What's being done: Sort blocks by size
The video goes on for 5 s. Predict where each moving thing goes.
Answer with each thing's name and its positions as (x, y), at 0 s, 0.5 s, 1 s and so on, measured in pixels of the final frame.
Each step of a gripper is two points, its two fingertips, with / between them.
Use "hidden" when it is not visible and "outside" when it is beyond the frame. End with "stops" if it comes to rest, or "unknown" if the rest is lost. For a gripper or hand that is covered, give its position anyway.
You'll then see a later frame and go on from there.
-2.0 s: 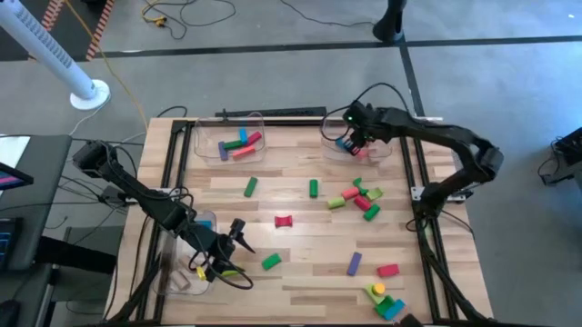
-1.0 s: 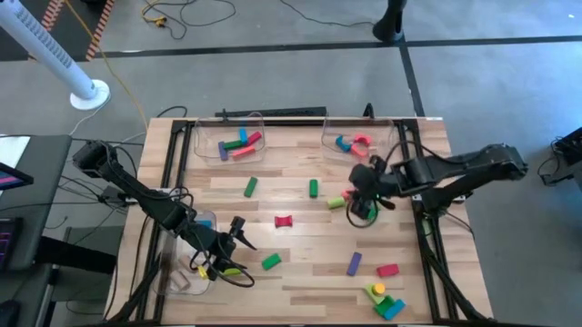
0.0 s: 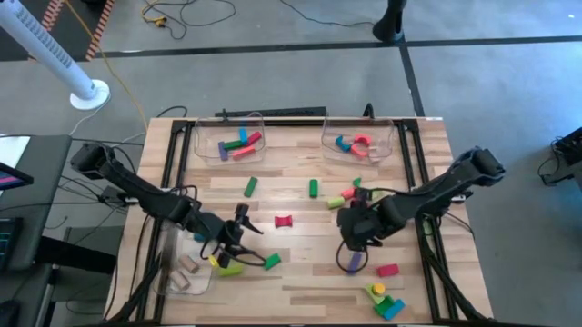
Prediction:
lime green cylinder: (336, 203) hidden hidden hidden (336, 203) hidden hidden (322, 214) (303, 227) (291, 234) (290, 235)
robot's left gripper: (263, 234)/(257, 252) (269, 233)/(264, 250) (272, 235)/(266, 251) (272, 235)/(267, 251) (274, 235)/(268, 251) (275, 235)/(270, 252) (275, 235)/(270, 252) (283, 221)/(280, 238) (289, 225)/(283, 241) (287, 229)/(281, 244) (289, 230)/(283, 243)
robot's right gripper: (346, 224)/(348, 212) (338, 203)/(339, 192) (338, 199)/(339, 188) (340, 205)/(340, 194) (339, 207)/(340, 196) (335, 207)/(335, 196) (335, 210)/(336, 201) (322, 221)/(322, 211) (304, 234)/(303, 224) (293, 242)/(291, 231) (290, 242)/(288, 231)

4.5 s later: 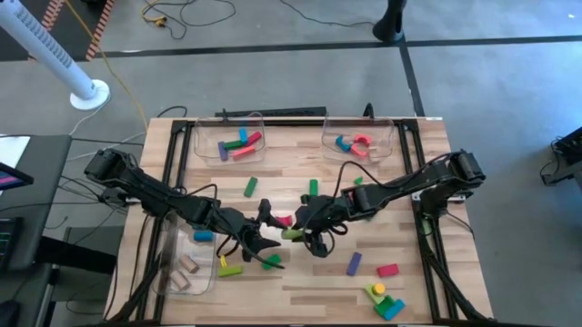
lime green cylinder: (291, 234) (290, 235) (289, 236) (287, 236) (268, 235) (248, 233) (232, 232) hidden hidden (197, 258) (205, 261)
robot's left gripper: (287, 229)/(281, 244) (289, 230)/(283, 243) (289, 233)/(284, 245) (289, 235)/(285, 244) (288, 236)/(285, 243) (279, 236)/(275, 244) (225, 224)/(222, 233) (197, 231)/(195, 240) (194, 230)/(192, 241) (195, 229)/(193, 241) (219, 233)/(216, 247)
robot's right gripper: (293, 242)/(291, 231) (290, 242)/(288, 231) (288, 242)/(286, 231) (287, 242)/(285, 232) (287, 243)/(285, 231) (293, 240)/(291, 225) (306, 241)/(304, 227) (307, 242)/(305, 227) stops

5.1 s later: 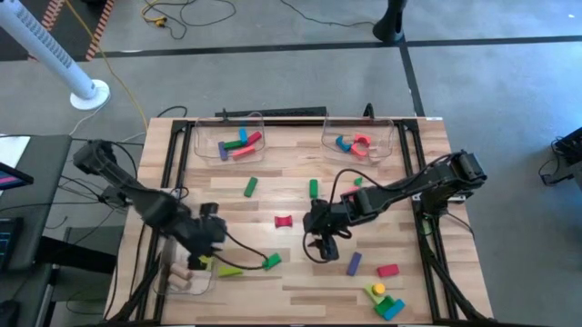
robot's left gripper: (224, 236)/(221, 249) (234, 254)/(230, 266) (237, 262)/(234, 274) (242, 257)/(240, 268) (249, 254)/(246, 265) (240, 250)/(238, 266) (234, 252)/(233, 268) (231, 252)/(231, 264) (237, 259)/(236, 263) (240, 253)/(239, 258) (229, 246)/(228, 256)
robot's right gripper: (309, 247)/(307, 232) (321, 253)/(319, 239) (326, 260)/(324, 245) (329, 266)/(327, 251) (330, 267)/(327, 252) (329, 266)/(326, 251) (329, 266)/(326, 251) (330, 267)/(326, 251) (329, 265)/(325, 249) stops

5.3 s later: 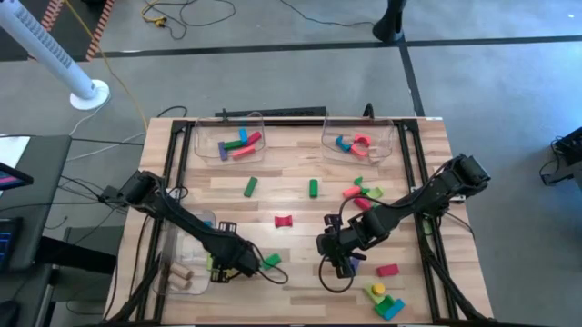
lime green rectangular block: hidden hidden (266, 276) (266, 277) (266, 278) (266, 278) (267, 278) (267, 275) (265, 262) (262, 254) (263, 253)
green rectangular block: (271, 262) (271, 262) (283, 258) stops
robot's left gripper: (222, 249)/(220, 258) (235, 249)/(233, 258) (241, 237)/(240, 246) (259, 262)/(253, 269) (266, 268)/(259, 274) (267, 269)/(260, 275) (267, 268)/(259, 274) (265, 268)/(260, 271) (264, 252)/(259, 256) stops
robot's right gripper: (327, 261)/(323, 246) (325, 261)/(322, 246) (325, 261)/(322, 246) (327, 261)/(324, 246) (328, 262)/(325, 247) (327, 261)/(324, 245) (327, 261)/(324, 246) (327, 261)/(325, 245) (322, 256)/(320, 240) (293, 251)/(289, 235) (284, 254)/(279, 237)

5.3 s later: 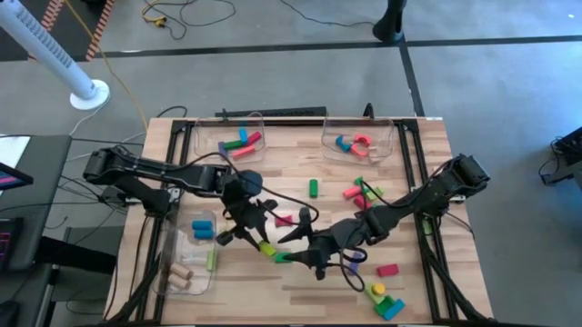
lime green rectangular block: (266, 247) (275, 245) (276, 246) (276, 246) (277, 244) (277, 234) (274, 220) (273, 215) (272, 209) (270, 204) (267, 195)
robot's left gripper: (266, 245)/(261, 250) (274, 243)/(268, 247) (275, 244)/(269, 248) (275, 244)/(270, 248) (277, 242)/(269, 248) (272, 215)/(266, 225) (272, 211)/(268, 221) (276, 203)/(274, 213) (274, 200)/(273, 207) (273, 200)/(273, 203) (270, 198)/(270, 202)
robot's right gripper: (283, 258)/(278, 241) (282, 260)/(277, 243) (281, 255)/(278, 244) (281, 255)/(278, 245) (281, 254)/(279, 248) (278, 236)/(278, 230) (275, 224)/(276, 217) (274, 216)/(274, 209) (273, 211)/(274, 205) (273, 211)/(275, 205) (275, 210)/(278, 200)

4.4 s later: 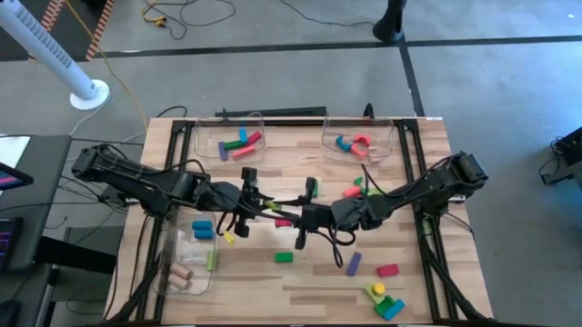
lime green rectangular block: (271, 205) (267, 197) (264, 189) hidden (232, 126) (230, 131) stops
robot's left gripper: (274, 199)/(273, 204) (272, 199)/(271, 202) (263, 189)/(263, 192) (244, 154)/(245, 157) (229, 134)/(230, 137) (224, 137)/(225, 140) (222, 137)/(224, 142) (220, 128)/(224, 134) (226, 130)/(228, 138) (236, 162)/(236, 171) (248, 194)/(246, 203)
robot's right gripper: (273, 211)/(275, 205) (274, 211)/(276, 203) (278, 208)/(283, 193) (287, 212)/(291, 199) (291, 218)/(295, 206) (293, 223)/(296, 210) (295, 227)/(299, 213) stops

